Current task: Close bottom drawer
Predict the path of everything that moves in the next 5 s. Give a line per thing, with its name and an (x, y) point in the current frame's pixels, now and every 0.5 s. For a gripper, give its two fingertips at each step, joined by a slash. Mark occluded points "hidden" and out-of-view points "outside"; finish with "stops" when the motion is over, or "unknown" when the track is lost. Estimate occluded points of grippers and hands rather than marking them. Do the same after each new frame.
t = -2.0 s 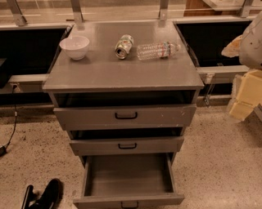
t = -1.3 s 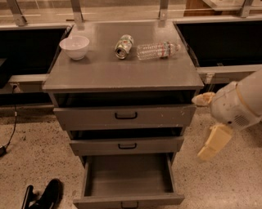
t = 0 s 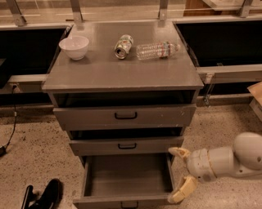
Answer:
white robot gripper with yellow fingers: (169, 150)/(170, 201) (165, 154)/(166, 202) (160, 161)/(161, 206) (156, 168)/(156, 207) (154, 169)/(152, 207) (149, 186)/(150, 207) (146, 197)/(147, 207) (144, 206)/(144, 207) (142, 207)/(142, 207) stops

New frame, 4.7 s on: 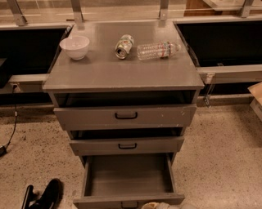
gray drawer with black handle: (129, 182) (129, 180) (129, 176) (129, 176) (129, 176) (128, 174) (128, 169) stops
white robot gripper with yellow fingers: (142, 207)/(142, 207) (145, 204)/(145, 207) (152, 193)/(152, 207) (147, 194)/(148, 207) (142, 196)/(142, 205) (142, 193)/(142, 202) (148, 180)/(146, 207) (144, 184)/(143, 207) (137, 191)/(137, 204) (134, 194)/(135, 198) (134, 190)/(134, 193)

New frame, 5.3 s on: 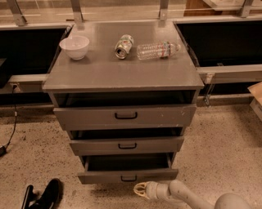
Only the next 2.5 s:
white robot gripper with yellow fingers: (134, 188)/(134, 191) (135, 184)/(135, 195) (138, 173)/(138, 207) (138, 175)/(137, 201) (137, 177)/(137, 195) (138, 176)/(138, 194)

